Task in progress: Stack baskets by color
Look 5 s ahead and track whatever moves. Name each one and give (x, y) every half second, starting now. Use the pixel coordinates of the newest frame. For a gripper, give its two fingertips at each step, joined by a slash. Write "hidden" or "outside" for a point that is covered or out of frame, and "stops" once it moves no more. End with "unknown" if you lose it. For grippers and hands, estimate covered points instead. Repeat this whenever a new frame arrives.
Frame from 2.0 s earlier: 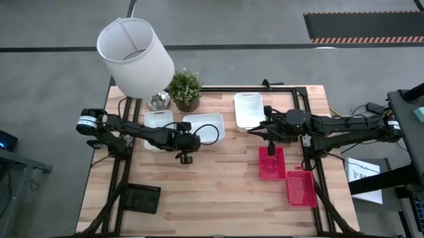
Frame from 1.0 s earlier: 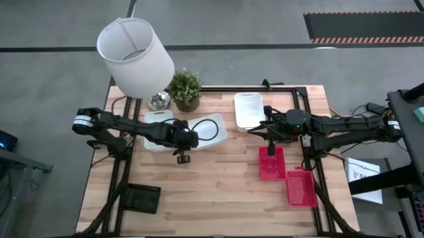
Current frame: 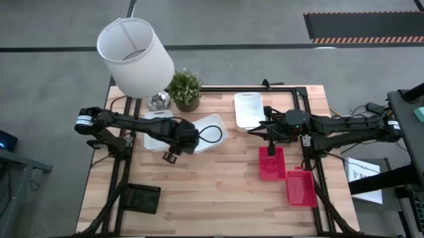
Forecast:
white plastic basket: (207, 134) (208, 134) (212, 131) (225, 142) (226, 147) (205, 140) (171, 135) (164, 130) (156, 125) (155, 128) (157, 130)
robot's left gripper: (187, 142)/(184, 147) (194, 142)/(191, 147) (208, 148)/(208, 148) (214, 162)/(214, 162) (217, 168)/(217, 168) (198, 160)/(198, 160) (173, 157)/(173, 157) (168, 147)/(168, 147) (164, 140)/(164, 140) (164, 144)/(164, 144) (164, 141)/(164, 145)

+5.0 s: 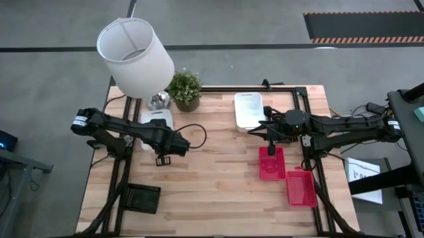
robot's left gripper: (164, 141)/(164, 145) (187, 154)/(188, 158) (187, 157)/(187, 158) (178, 142)/(178, 142) (170, 145)/(170, 145) (194, 147)/(194, 147) (205, 148)/(205, 148) stops
robot's right gripper: (247, 133)/(247, 133) (246, 134)/(246, 134) (245, 134)/(245, 134) (245, 135)/(245, 135) (245, 136)/(245, 136) (245, 138)/(245, 138) (251, 134)/(251, 134) (256, 136)/(257, 135) (247, 137)/(247, 130) (239, 135)/(240, 129) (243, 120)/(247, 114)

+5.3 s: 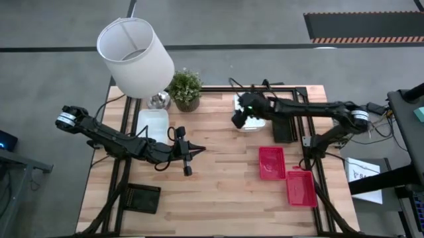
white plastic basket: (250, 112) (250, 112) (250, 112) (246, 108) (237, 124) (225, 149) (222, 148) stops
robot's left gripper: (205, 148)/(205, 148) (205, 148)/(205, 148) (202, 147)/(202, 147) (202, 147)/(202, 147) (203, 150)/(203, 150) (206, 163)/(206, 169) (212, 164)/(211, 173) (214, 164)/(213, 172) (214, 162)/(214, 171) (216, 159)/(216, 168) (222, 162)/(222, 170)
robot's right gripper: (235, 111)/(241, 105) (235, 111)/(241, 106) (233, 114)/(238, 110) (233, 117)/(233, 117) (237, 143)/(237, 143) (238, 161)/(238, 161) (232, 157)/(232, 157) (232, 154)/(231, 154) (234, 154)/(229, 151) (242, 154)/(239, 150) (251, 157)/(248, 153)

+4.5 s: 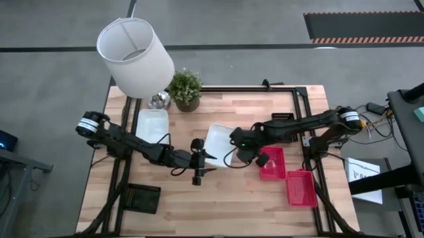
white plastic basket: (220, 146) (221, 146) (219, 145) (217, 145) (217, 145) (217, 145) (217, 145) (217, 145) (217, 145) (216, 143) (199, 137)
robot's left gripper: (216, 159)/(216, 168) (222, 162)/(222, 170) (223, 164)/(222, 167) (223, 167)/(223, 167) (201, 163)/(201, 163) (197, 159)/(197, 159) (218, 168)/(218, 170) (223, 161)/(223, 169) (224, 166)/(224, 166) (224, 165)/(224, 165) (210, 161)/(210, 161)
robot's right gripper: (242, 154)/(239, 150) (251, 157)/(248, 153) (250, 156)/(248, 153) (247, 155)/(246, 153) (244, 154)/(244, 154) (245, 154)/(245, 154) (247, 159)/(247, 159) stops

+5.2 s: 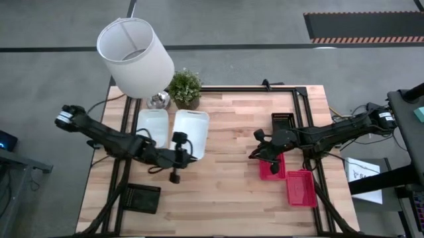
white plastic basket: (189, 135) (168, 128) (153, 123) (150, 124) (149, 124) (150, 127) stops
robot's left gripper: (198, 159)/(198, 159) (172, 150)/(172, 150) (162, 145)/(162, 145) (157, 144)/(157, 144) (158, 145)/(158, 145) (158, 144)/(158, 145) (160, 141)/(160, 147) (173, 146)/(174, 148) (190, 159)/(190, 159) (170, 196)/(170, 196) (157, 208)/(158, 209)

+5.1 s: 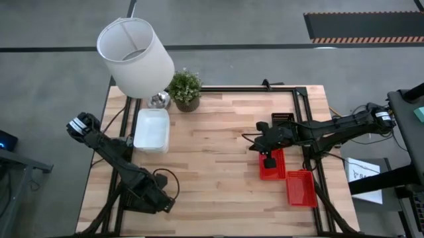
black slotted basket: (141, 198) (140, 198) (139, 196) (167, 197) (199, 198) (220, 194) (225, 189) (225, 188) (223, 181) (221, 175) (222, 168)
robot's left gripper: (157, 206)/(159, 207) (154, 199)/(159, 201) (157, 201)/(157, 201) (182, 203)/(182, 203) (198, 204)/(198, 204) (203, 205)/(203, 205) (209, 195)/(209, 195) (210, 195)/(210, 195) (213, 189)/(210, 193) (212, 170)/(207, 177) (197, 156)/(195, 164)
robot's right gripper: (249, 149)/(249, 149) (249, 150)/(249, 149) (249, 150)/(249, 149) (248, 159)/(248, 158) (247, 172)/(242, 164) (249, 187)/(240, 180) (251, 194)/(241, 192) (247, 194)/(246, 194) (244, 192)/(244, 192) (240, 183)/(240, 183) (236, 177)/(236, 177)

